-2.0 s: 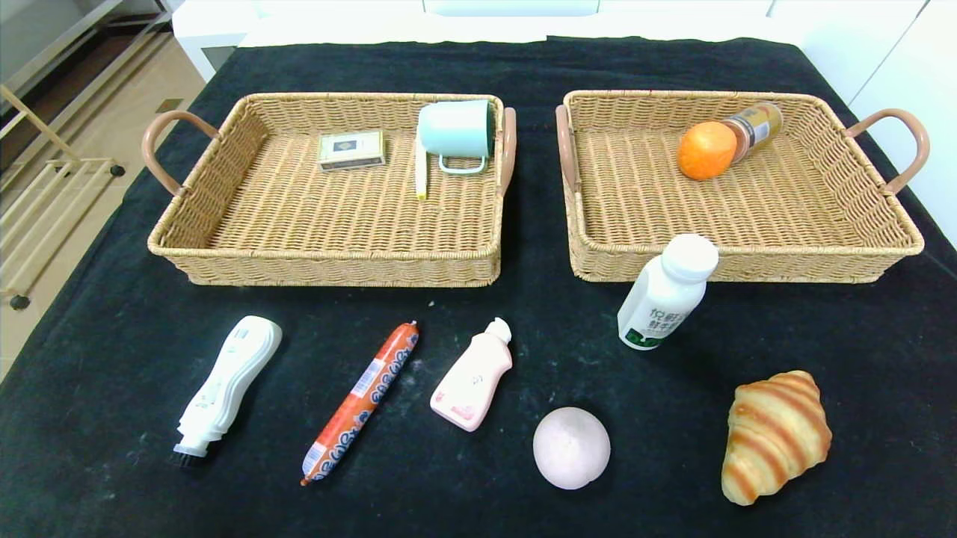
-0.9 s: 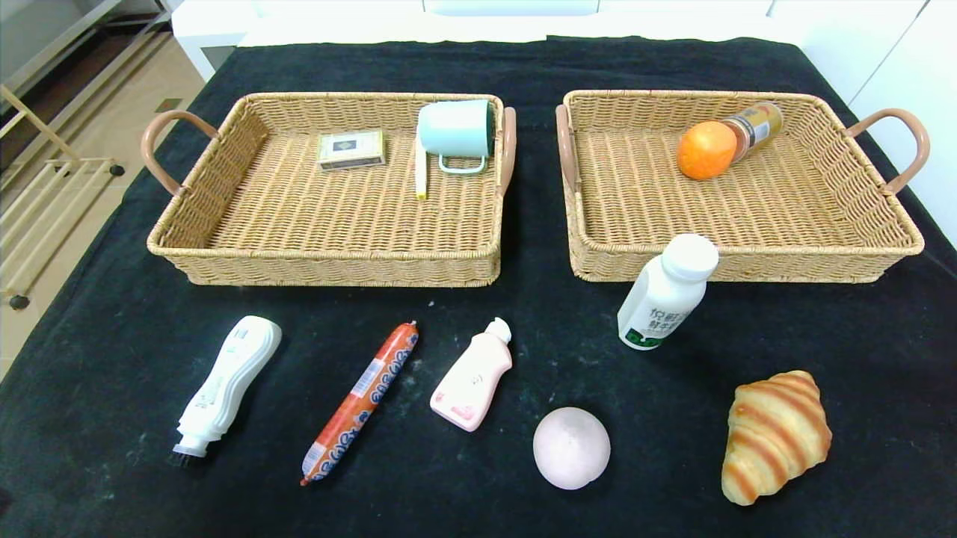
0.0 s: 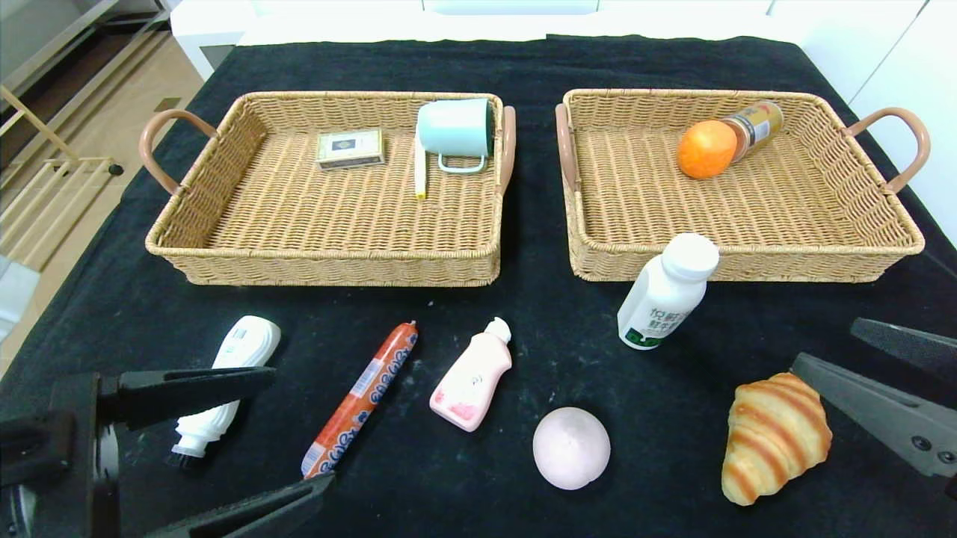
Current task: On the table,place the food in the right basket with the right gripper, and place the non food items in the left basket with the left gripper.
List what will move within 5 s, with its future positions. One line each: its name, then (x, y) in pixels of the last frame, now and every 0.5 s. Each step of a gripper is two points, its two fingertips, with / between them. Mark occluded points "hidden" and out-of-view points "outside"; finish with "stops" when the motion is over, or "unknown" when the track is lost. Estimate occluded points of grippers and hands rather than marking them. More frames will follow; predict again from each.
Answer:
right gripper: (792, 365)/(852, 327) (777, 370)/(843, 334) (761, 375)/(834, 341) (759, 370)/(827, 342) (757, 365)/(821, 343) (752, 366)/(815, 348) (751, 386)/(819, 368) (746, 402)/(819, 384) (740, 403)/(818, 389) (730, 402)/(815, 393) (724, 407)/(815, 400)

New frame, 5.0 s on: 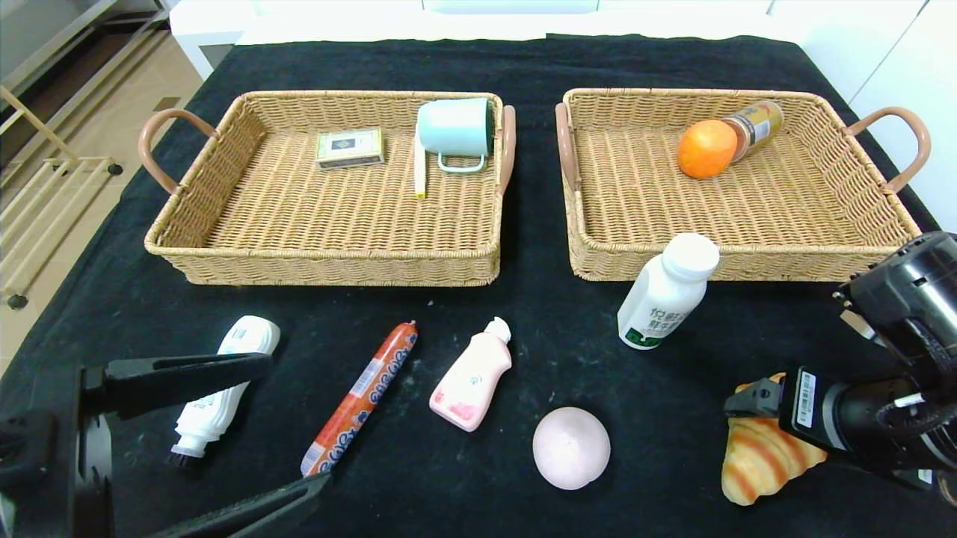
croissant: (776, 433) (774, 434) (770, 435) (771, 435) (787, 414) (810, 382) (833, 350) (828, 254) (799, 176) (775, 150) (764, 145)
right gripper: (724, 407)/(815, 400) (729, 414)/(814, 408) (743, 423)/(801, 414) (743, 424)/(801, 415) (758, 404)/(816, 395) (781, 373)/(838, 364) (803, 342)/(860, 333) (800, 248)/(857, 240) (773, 171)/(828, 168) (749, 146)/(803, 145) (736, 139)/(796, 139)

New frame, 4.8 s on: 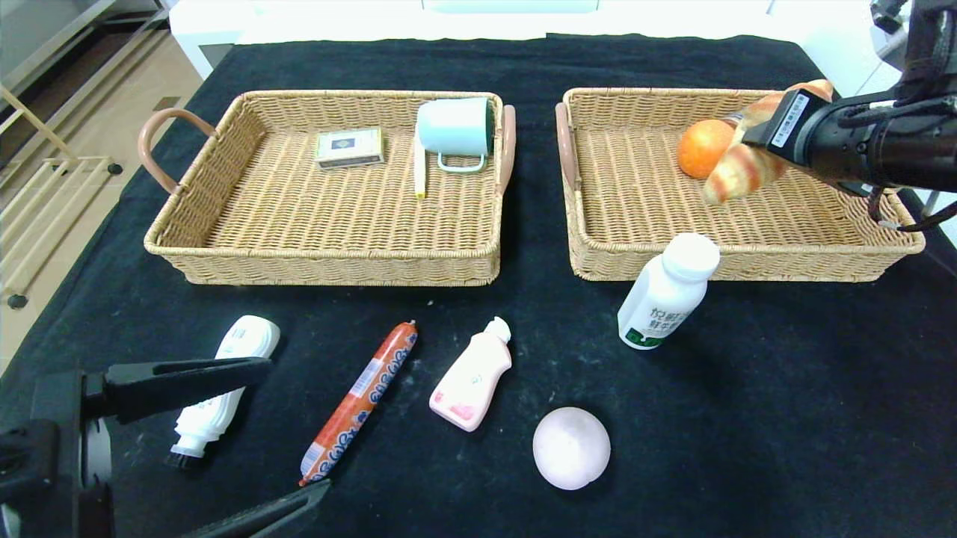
croissant: (766, 143) (762, 146) (746, 166) (731, 193) (730, 202) stops
left gripper: (272, 363)/(330, 483) (272, 363)/(330, 484) (272, 363)/(330, 484) (274, 365)/(332, 485) (275, 366)/(333, 486) (274, 366)/(330, 487) (273, 366)/(328, 488) (270, 366)/(326, 489) (266, 365)/(324, 489) (260, 363)/(319, 488) (253, 360)/(311, 487)
right gripper: (740, 139)/(794, 139) (730, 138)/(798, 140) (720, 139)/(800, 143) (720, 152)/(802, 154) (729, 192)/(809, 188) (744, 265)/(820, 250) (758, 337)/(831, 311) (736, 365)/(815, 335) (690, 363)/(781, 333) (657, 349)/(754, 326) (632, 328)/(733, 318)

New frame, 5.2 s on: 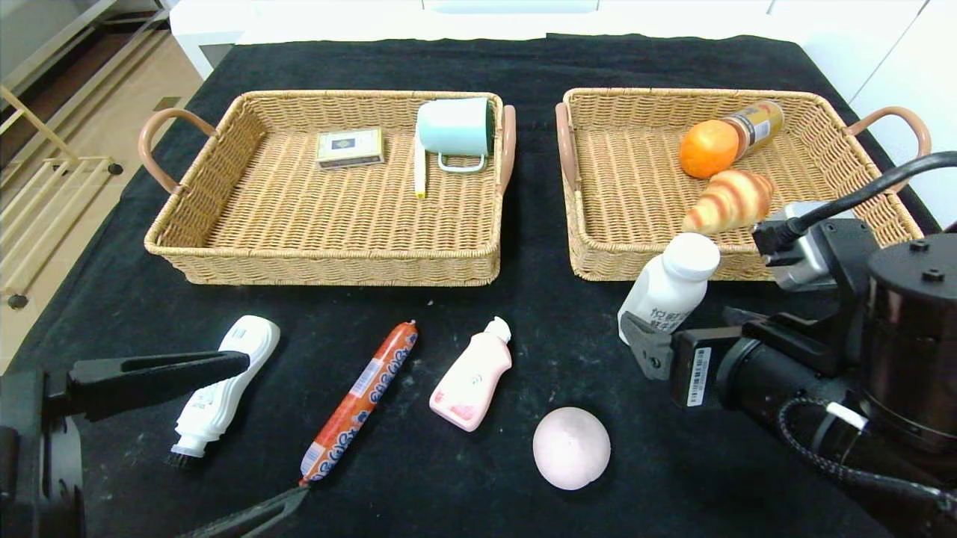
white milk bottle: (665, 293) (665, 293) (665, 293) (665, 293) (665, 291) (665, 291) (666, 293) (683, 301) (728, 274) (744, 174) (697, 102)
left gripper: (250, 359)/(308, 487) (251, 359)/(309, 487) (248, 359)/(307, 487) (244, 357)/(302, 487) (242, 357)/(301, 487) (242, 358)/(302, 488) (244, 360)/(303, 490) (245, 362)/(304, 492) (244, 361)/(302, 490) (236, 355)/(294, 487) (229, 351)/(287, 486)
right gripper: (622, 318)/(724, 312) (614, 304)/(716, 302) (607, 285)/(710, 287) (606, 288)/(703, 290) (628, 288)/(689, 291) (628, 290)/(689, 293) (629, 292)/(690, 295) (644, 300)/(707, 302) (684, 277)/(753, 279) (696, 179)/(771, 182) (658, 108)/(726, 112)

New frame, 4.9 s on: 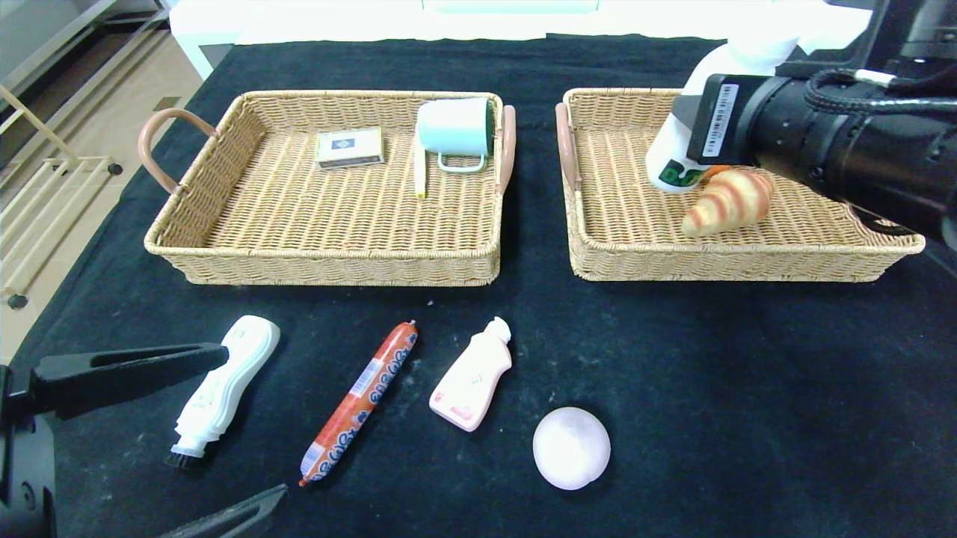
white milk bottle: (716, 99) (650, 113) (643, 126) (638, 132) (633, 139) stops
left gripper: (229, 351)/(287, 486) (230, 350)/(288, 486) (244, 357)/(302, 490) (252, 360)/(310, 489) (254, 361)/(313, 489) (261, 363)/(320, 490) (269, 367)/(328, 491) (278, 373)/(338, 494) (285, 379)/(345, 496) stops
right gripper: (673, 106)/(746, 111) (619, 114)/(674, 117) (615, 126)/(667, 129) (610, 130)/(668, 133) (604, 140)/(681, 141) (608, 170)/(693, 167) (605, 217)/(699, 210) (590, 296)/(689, 281) (557, 372)/(653, 342) (536, 425)/(628, 391) (521, 450)/(612, 415)

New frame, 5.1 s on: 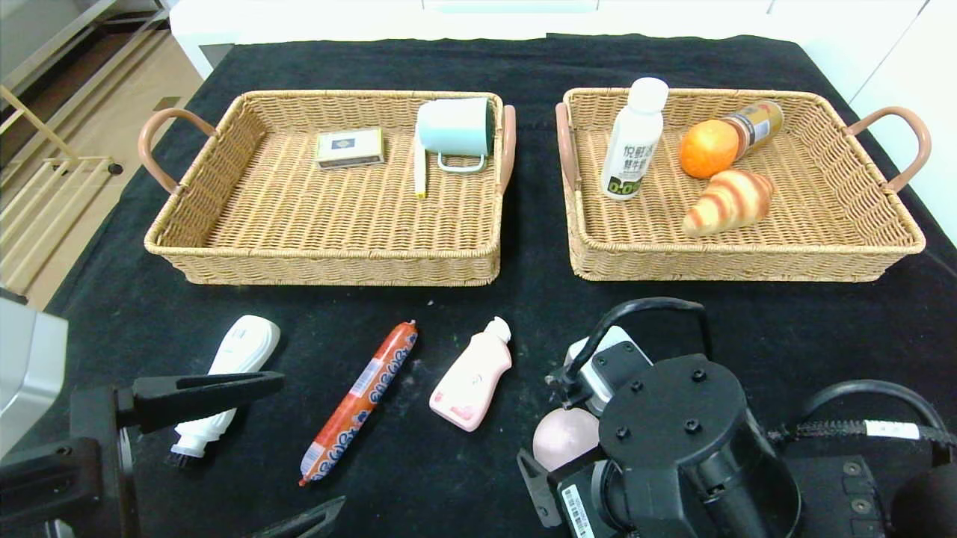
pale pink peach: (571, 447) (571, 447) (570, 444) (569, 442) (568, 439) (595, 405) (638, 356) (712, 287) (759, 219) (802, 172) (821, 175)
left gripper: (286, 380)/(345, 498) (284, 378)/(345, 496) (284, 378)/(344, 496) (283, 378)/(343, 496) (283, 378)/(342, 496) (282, 376)/(342, 495) (282, 375)/(343, 494) (282, 374)/(344, 490) (272, 358)/(341, 465) stops
right gripper: (519, 453)/(610, 417) (512, 458)/(604, 421) (522, 459)/(601, 426) (533, 459)/(598, 430) (544, 459)/(595, 435) (574, 421)/(624, 400) (620, 368)/(669, 353) (694, 296)/(748, 284) (737, 226)/(791, 216) (770, 178)/(827, 169) (788, 178)/(845, 172)

